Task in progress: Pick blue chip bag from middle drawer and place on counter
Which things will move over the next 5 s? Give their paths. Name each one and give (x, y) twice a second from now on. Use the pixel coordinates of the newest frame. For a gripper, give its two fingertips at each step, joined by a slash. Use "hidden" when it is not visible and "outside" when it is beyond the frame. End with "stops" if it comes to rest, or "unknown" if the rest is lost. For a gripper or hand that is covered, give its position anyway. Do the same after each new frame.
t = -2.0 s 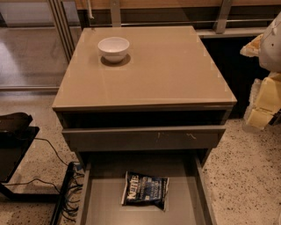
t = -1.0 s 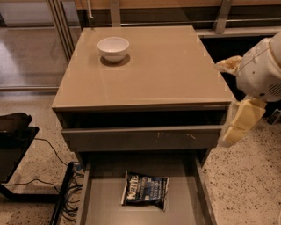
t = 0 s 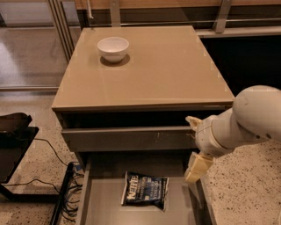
robot gripper: (187, 118)/(187, 180) (188, 118)/(187, 180) (181, 129)/(180, 187) (173, 150)/(172, 203) (171, 167)/(169, 217) (169, 173)/(164, 220) (167, 174)/(156, 216) (165, 177)/(155, 211) (163, 179)/(154, 205) (161, 182)/(153, 201) (160, 183)/(154, 201)

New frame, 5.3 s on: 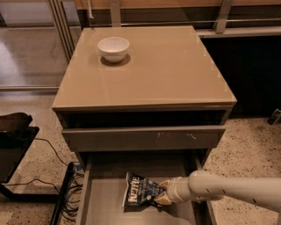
blue chip bag: (144, 191) (148, 191) (147, 189) (141, 182) (137, 173) (136, 171) (144, 154) (165, 116) (173, 98) (173, 87) (173, 69)
robot gripper: (159, 185)/(154, 200) (162, 183)/(159, 199) (163, 180)/(160, 197) (160, 171)/(157, 191) (158, 162)/(153, 182) (157, 160)/(152, 180) (166, 144)/(162, 164) (189, 107)/(184, 127) (198, 89)/(192, 110) (199, 77)/(193, 99) (196, 59)/(191, 79)

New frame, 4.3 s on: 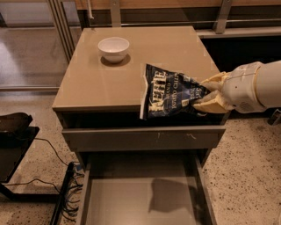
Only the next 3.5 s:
blue chip bag: (173, 93) (173, 75) (176, 56) (176, 57) (175, 62) (173, 67) stops
robot gripper: (200, 83)/(193, 105) (197, 65)/(192, 85) (198, 50)/(193, 67) (198, 52)/(192, 67) (196, 57)/(189, 71) (195, 62)/(187, 75) (194, 60)/(186, 76) (193, 59)/(185, 78)

